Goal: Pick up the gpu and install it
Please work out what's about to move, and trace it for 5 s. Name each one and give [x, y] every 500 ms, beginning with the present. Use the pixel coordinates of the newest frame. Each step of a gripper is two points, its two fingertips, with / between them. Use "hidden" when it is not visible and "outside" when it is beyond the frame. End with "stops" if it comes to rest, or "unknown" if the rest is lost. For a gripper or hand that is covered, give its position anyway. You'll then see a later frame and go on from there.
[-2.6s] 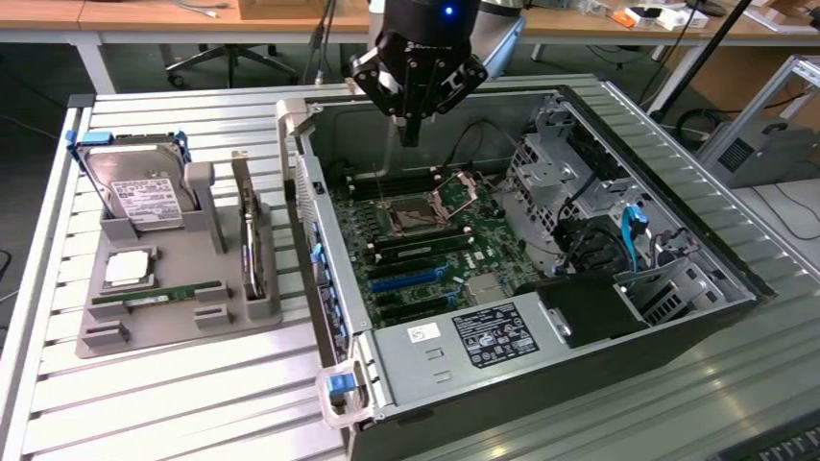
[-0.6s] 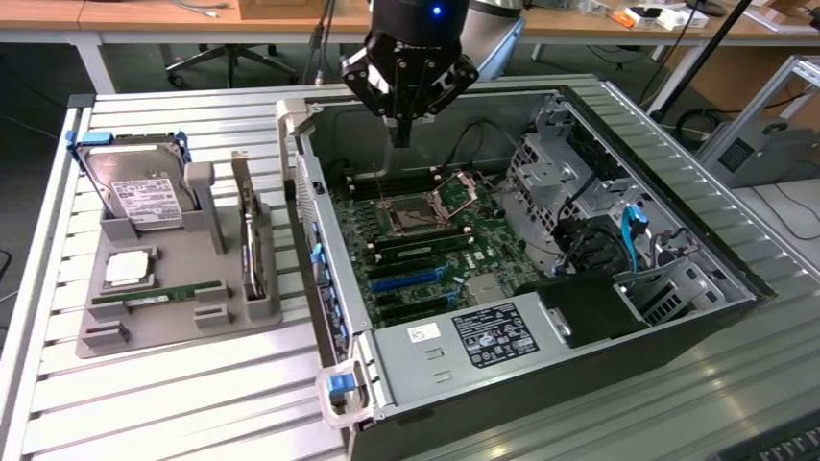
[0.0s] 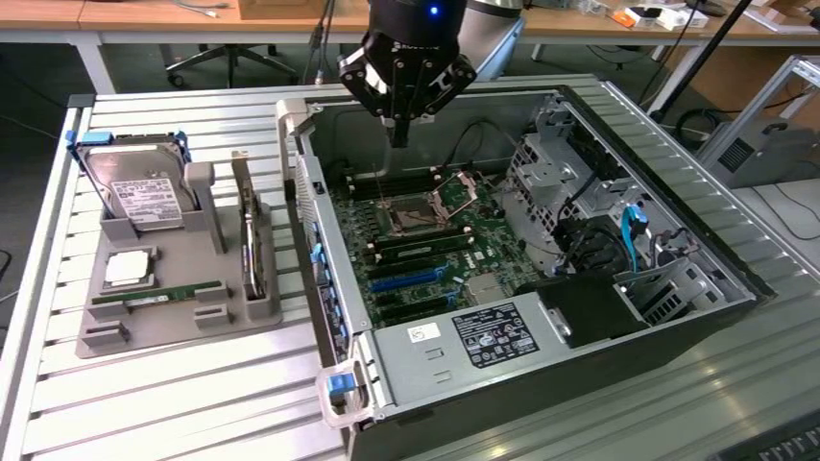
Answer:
gripper: [397, 139]/[396, 139] [396, 139]/[395, 139] [395, 140]/[394, 140] [393, 140]/[393, 140] [392, 140]/[391, 140] [390, 140]/[390, 140] [388, 140]/[387, 140] [385, 140]/[385, 140] stops

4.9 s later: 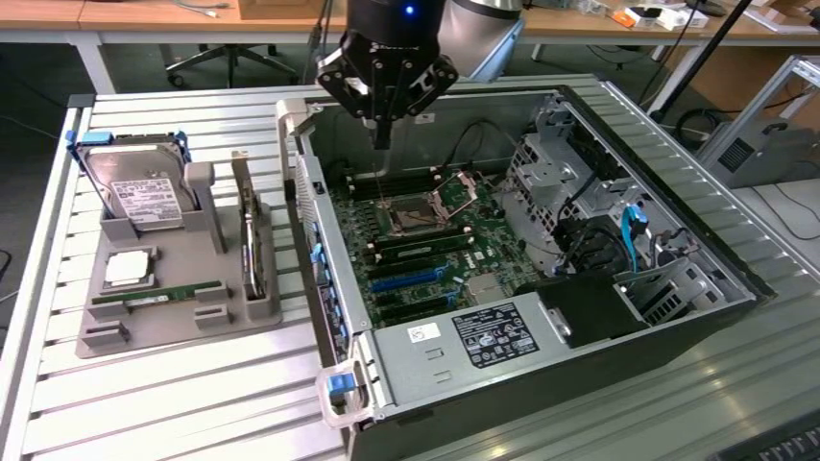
gripper: [380, 141]/[379, 141] [378, 141]/[377, 141] [375, 142]/[375, 142] [374, 142]/[373, 142] [372, 142]/[371, 142] [370, 142]/[369, 142] [367, 142]/[367, 142] [365, 143]/[364, 143] [363, 143]/[362, 143] stops

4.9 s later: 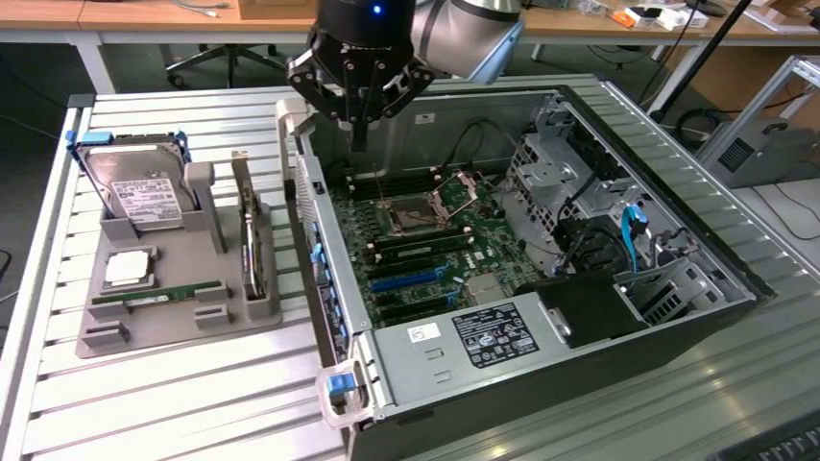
gripper: [358, 143]/[357, 143] [355, 144]/[354, 144] [352, 144]/[351, 144] [350, 144]/[349, 144] [345, 145]/[345, 145] [341, 145]/[340, 145] [337, 145]/[336, 145] [330, 146]/[329, 146] [326, 147]/[325, 147] [321, 147]/[321, 147] [318, 147]/[317, 147]

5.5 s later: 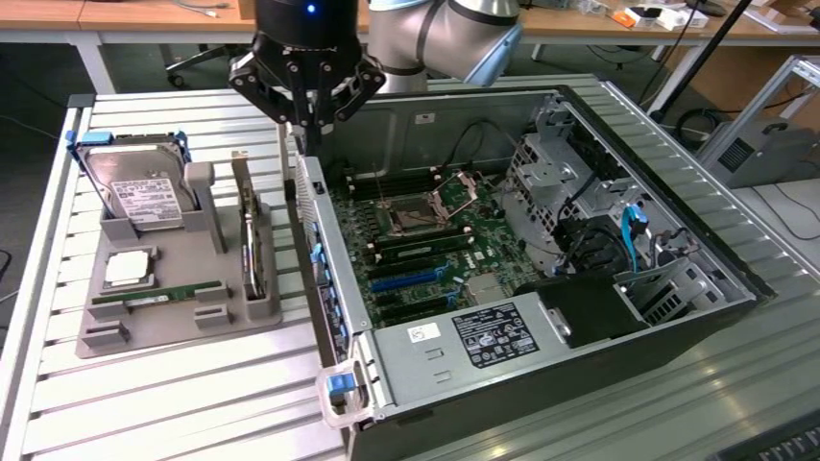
gripper: [313, 148]/[312, 148] [309, 148]/[308, 148] [304, 149]/[303, 149] [300, 149]/[299, 149] [296, 150]/[295, 150] [291, 150]/[290, 150] [287, 151]/[287, 151] [283, 151]/[282, 151] [278, 152]/[277, 152] [269, 152]/[268, 152] [264, 153]/[263, 153]

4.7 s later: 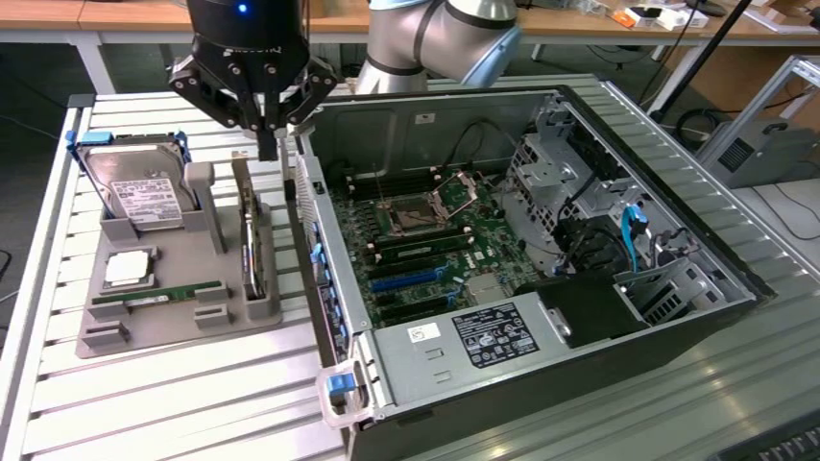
gripper: [267, 153]/[267, 153] [262, 153]/[261, 153] [256, 154]/[255, 154] [251, 154]/[251, 154] [246, 155]/[246, 155] [242, 155]/[241, 155] [236, 156]/[235, 156] [228, 157]/[227, 157] [222, 157]/[222, 157] [215, 158]/[214, 158] [215, 158]/[214, 158]

